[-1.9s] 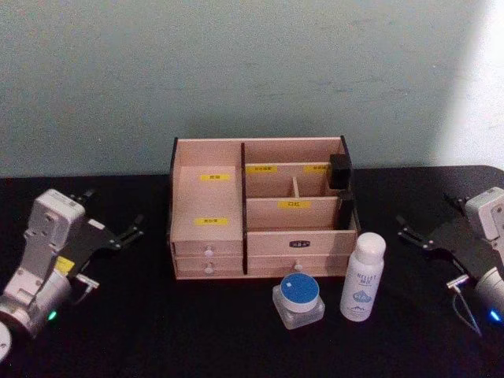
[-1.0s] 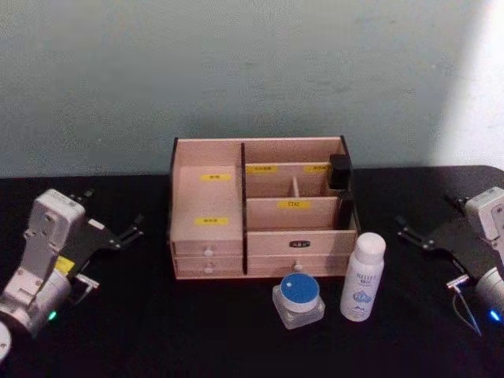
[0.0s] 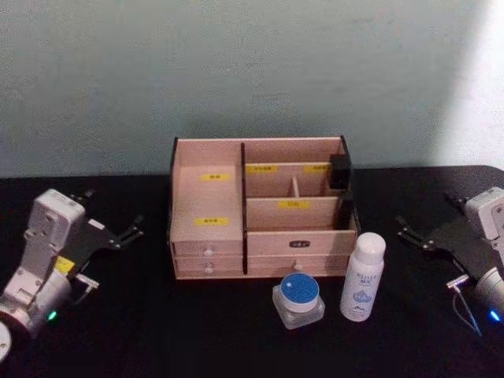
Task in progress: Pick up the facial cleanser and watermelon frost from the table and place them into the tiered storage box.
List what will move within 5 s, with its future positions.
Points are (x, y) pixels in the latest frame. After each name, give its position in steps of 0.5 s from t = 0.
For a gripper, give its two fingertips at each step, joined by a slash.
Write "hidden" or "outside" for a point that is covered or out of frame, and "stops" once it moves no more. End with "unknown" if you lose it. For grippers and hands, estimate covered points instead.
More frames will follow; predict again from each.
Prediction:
robot's right gripper: (401, 217)/(447, 192) (404, 220)/(450, 195) (416, 252)/(462, 227) (414, 299)/(452, 268) (385, 325)/(418, 290) (360, 304)/(392, 269) (349, 291)/(380, 256) (344, 285)/(375, 252) (344, 286)/(375, 252) (348, 280)/(370, 257) (350, 278)/(368, 258)

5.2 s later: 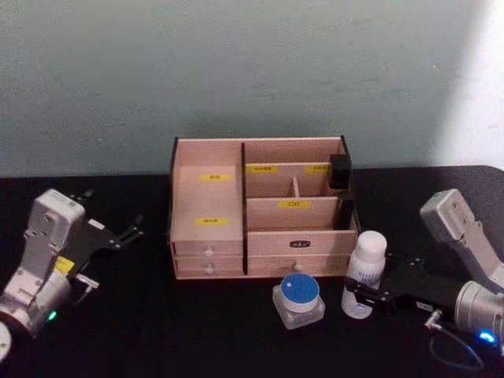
white spray bottle: (364, 275) (369, 243) (353, 187) (323, 158) (299, 153) (284, 154) (279, 156) (278, 158) (276, 159) (274, 166) (273, 173)
robot's right gripper: (350, 278)/(368, 258) (354, 247)/(374, 227) (341, 186)/(362, 167) (308, 157)/(328, 138) (278, 158)/(297, 140) (267, 156)/(286, 139) (265, 154)/(284, 137) (264, 153)/(284, 136) (262, 159)/(281, 143) (260, 169)/(279, 152) (258, 176)/(277, 159)

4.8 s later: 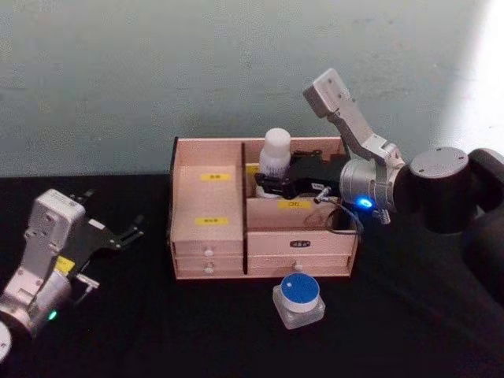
robot's right gripper: (259, 174)/(277, 157) (259, 178)/(277, 161) (260, 180)/(278, 163) (255, 185)/(284, 158) (255, 186)/(285, 157) (268, 186)/(299, 156) (300, 235)/(329, 199) (310, 288)/(335, 246) (300, 303)/(324, 262) (294, 303)/(319, 263) (287, 302)/(310, 263)

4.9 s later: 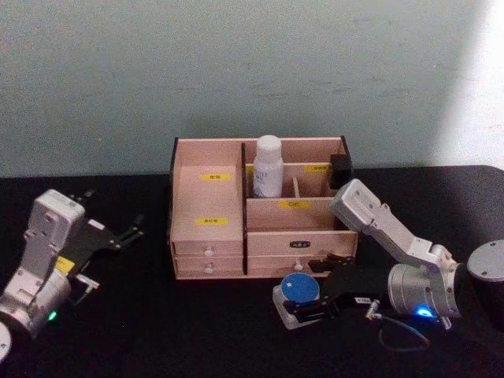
clear jar with blue lid: (298, 301) (298, 301) (298, 301) (298, 301) (298, 300) (299, 293) (294, 258) (273, 226) (245, 206) (216, 186) (213, 188)
robot's right gripper: (288, 302)/(311, 263) (284, 302)/(308, 263) (282, 304)/(306, 265) (282, 304)/(306, 265) (285, 298)/(302, 270) (285, 296)/(302, 268) (287, 260)/(305, 232) (261, 208)/(281, 182) (224, 180)/(244, 156) (197, 176)/(217, 152) (198, 184)/(218, 162)

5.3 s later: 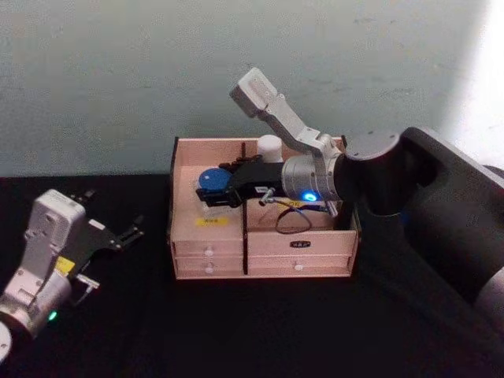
robot's right gripper: (200, 189)/(220, 166) (200, 191)/(220, 168) (198, 196)/(225, 164) (196, 190)/(224, 158) (199, 162)/(230, 130) (260, 159)/(294, 125) (332, 174)/(374, 148) (370, 185)/(416, 165) (384, 198)/(430, 180) (375, 216)/(420, 197) (374, 217)/(419, 198)

